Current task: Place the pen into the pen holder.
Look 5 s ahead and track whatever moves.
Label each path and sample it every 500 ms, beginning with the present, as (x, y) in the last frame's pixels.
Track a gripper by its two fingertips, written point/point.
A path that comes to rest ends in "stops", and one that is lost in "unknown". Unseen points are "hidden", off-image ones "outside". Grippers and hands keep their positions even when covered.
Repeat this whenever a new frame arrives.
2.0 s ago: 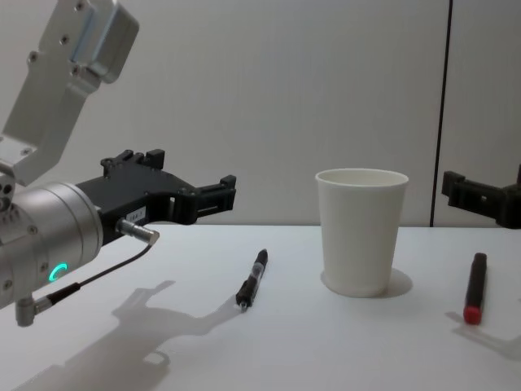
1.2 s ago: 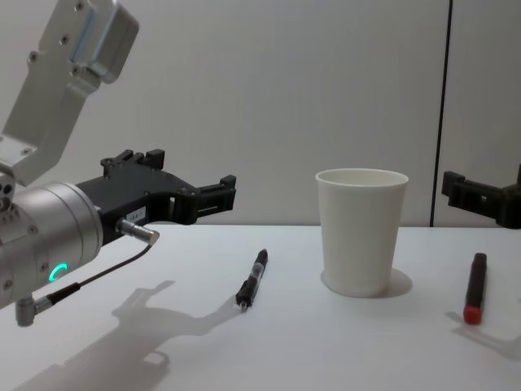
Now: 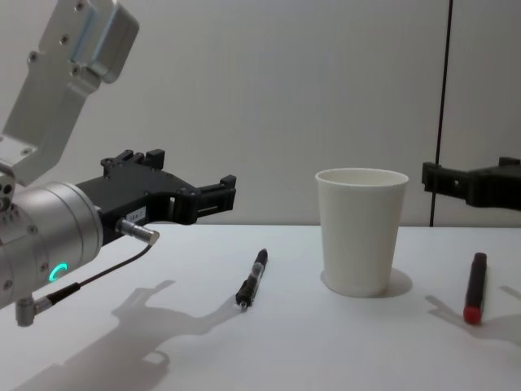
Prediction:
right gripper: (428, 173)/(506, 167) (445, 160)/(519, 159) (483, 181)/(519, 183) (480, 239)/(519, 244) (456, 248)/(519, 255) (438, 249)/(519, 255) (426, 252)/(509, 255) (429, 262)/(511, 264) (433, 271)/(513, 272) (435, 274)/(512, 276) (438, 275)/(509, 277)

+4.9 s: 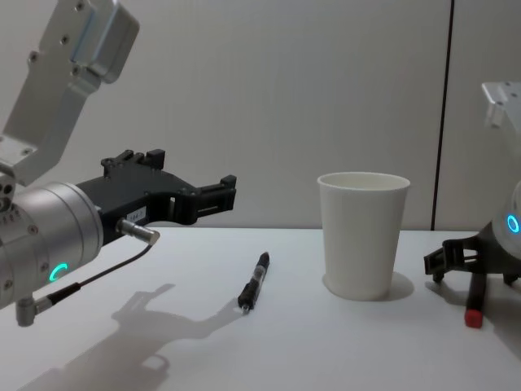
black marker with red ends: (476, 288) (476, 288) (476, 288) (476, 288) (476, 288) (476, 290) (476, 292) (483, 293) (485, 293) (478, 283) (470, 247)
right gripper: (437, 275)/(510, 277) (440, 276)/(507, 277) (443, 276)/(503, 277) (447, 276)/(500, 277) (451, 276)/(497, 277) (455, 276)/(493, 277) (459, 276)/(489, 277) (463, 276)/(485, 277) (463, 276)/(484, 277) (456, 268)/(477, 268) (450, 231)/(471, 231)

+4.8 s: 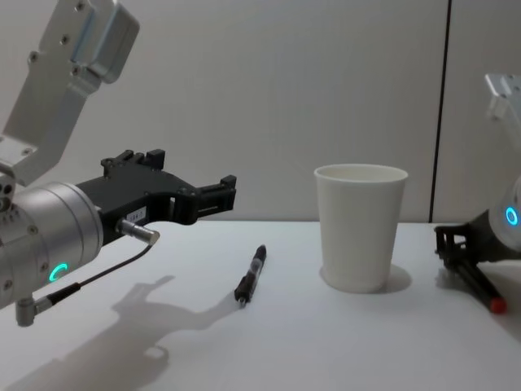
black marker with red ends: (472, 276) (467, 203) (463, 130) (454, 62) (430, 21) (403, 5) (379, 7) (361, 12) (343, 18) (324, 43) (304, 80)
right gripper: (450, 261)/(471, 261) (449, 186)/(469, 185) (447, 110)/(467, 108) (442, 40)/(461, 38) (419, 2)/(437, 1) (386, 0)/(404, 0) (353, 0)/(370, 0) (332, 0)/(348, 0) (311, 0)/(326, 0) (291, 20)/(306, 19) (272, 55)/(287, 51)

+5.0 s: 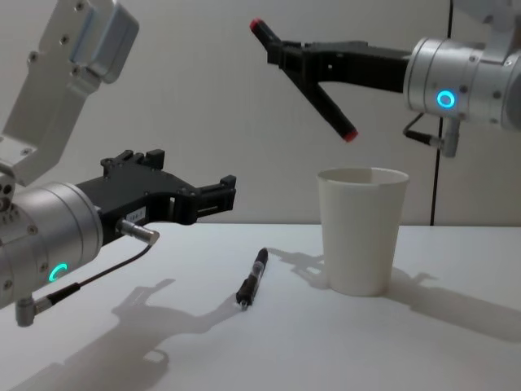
black marker with red ends: (304, 80) (312, 103) (321, 123) (329, 138) (332, 161) (335, 200) (340, 205) (339, 209) stops
white paper cup: (361, 231) (361, 231) (361, 231) (361, 231) (357, 230) (348, 227) (353, 228) stops
right gripper: (272, 55)/(287, 51) (281, 80)/(297, 75) (290, 102)/(306, 97) (297, 116)/(313, 111) (298, 122)/(316, 116) (298, 121)/(319, 115) (290, 121)/(330, 110) (297, 102)/(346, 93) (362, 37)/(421, 30) (371, 42)/(431, 36) (382, 87)/(441, 83)

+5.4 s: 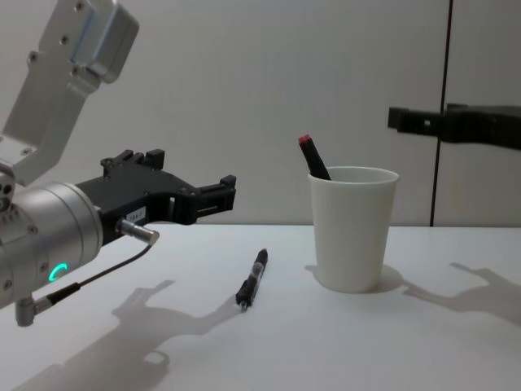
right gripper: (394, 118)/(453, 113) (414, 149)/(479, 142) (438, 173)/(512, 165) (449, 182)/(519, 173) stops

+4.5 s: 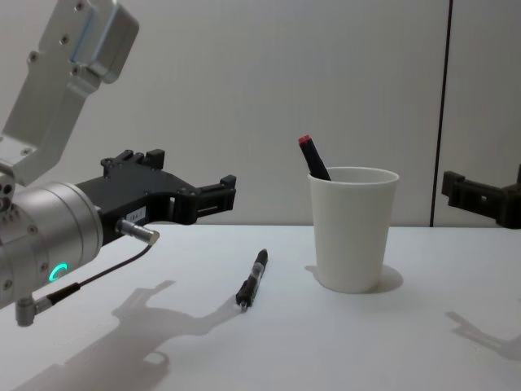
left gripper: (156, 159)/(229, 186) (156, 159)/(229, 186) (156, 159)/(229, 186) (155, 158)/(227, 184) (151, 155)/(216, 177) (146, 152)/(205, 170) (162, 170)/(219, 185) (179, 189)/(233, 200) (198, 207)/(252, 216) (219, 223)/(274, 233) (233, 240)/(289, 250)

